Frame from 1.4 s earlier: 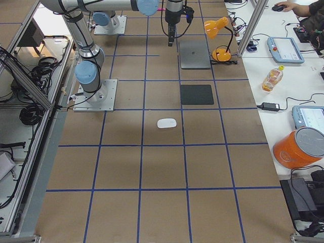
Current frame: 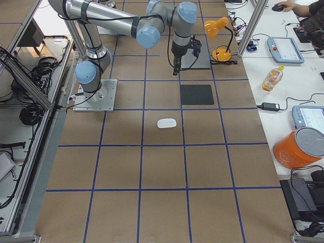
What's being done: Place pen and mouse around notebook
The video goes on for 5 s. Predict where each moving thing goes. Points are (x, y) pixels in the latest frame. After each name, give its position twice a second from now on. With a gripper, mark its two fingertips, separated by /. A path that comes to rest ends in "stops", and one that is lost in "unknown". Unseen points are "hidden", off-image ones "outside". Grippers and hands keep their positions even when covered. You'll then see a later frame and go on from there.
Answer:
white computer mouse: (167, 123) (167, 123) (167, 123) (167, 123) (167, 123) (167, 123) (169, 121) (172, 118) (177, 113) (191, 97) (196, 93)
pink pen: hidden hidden (160, 9) (160, 9) (160, 9) (160, 9) (162, 9) (164, 8) (167, 9) (167, 24) hidden
right gripper: (175, 75)/(175, 71) (176, 99)/(176, 95) (177, 121)/(177, 116) (175, 125)/(175, 119) (173, 129)/(173, 122) (172, 129)/(172, 123) (174, 127)/(174, 121) (177, 123)/(177, 117) (182, 118)/(182, 112) (196, 101)/(196, 96) (201, 97)/(200, 92)
left gripper: outside outside (160, 7)/(160, 5) (160, 9)/(160, 7) (160, 11)/(160, 8) (160, 11)/(160, 9) (162, 10)/(162, 8) (165, 9)/(164, 8) (168, 10)/(166, 9) (169, 23)/(166, 23) (166, 37)/(163, 37)

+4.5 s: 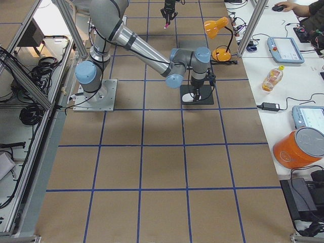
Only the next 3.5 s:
white computer mouse: (191, 97) (196, 93) stops
pink pen: (167, 24) hidden hidden hidden hidden (160, 55) stops
right gripper: (196, 101)/(196, 96) (201, 97)/(200, 92) (203, 95)/(203, 89) (202, 94)/(202, 89) (197, 88)/(196, 83) (185, 74)/(185, 69) (176, 62)/(176, 58) (171, 53)/(171, 49)
left gripper: (169, 23)/(166, 23) (166, 37)/(163, 37) (164, 47)/(161, 47) (164, 50)/(161, 50) (164, 51)/(160, 51) outside outside outside

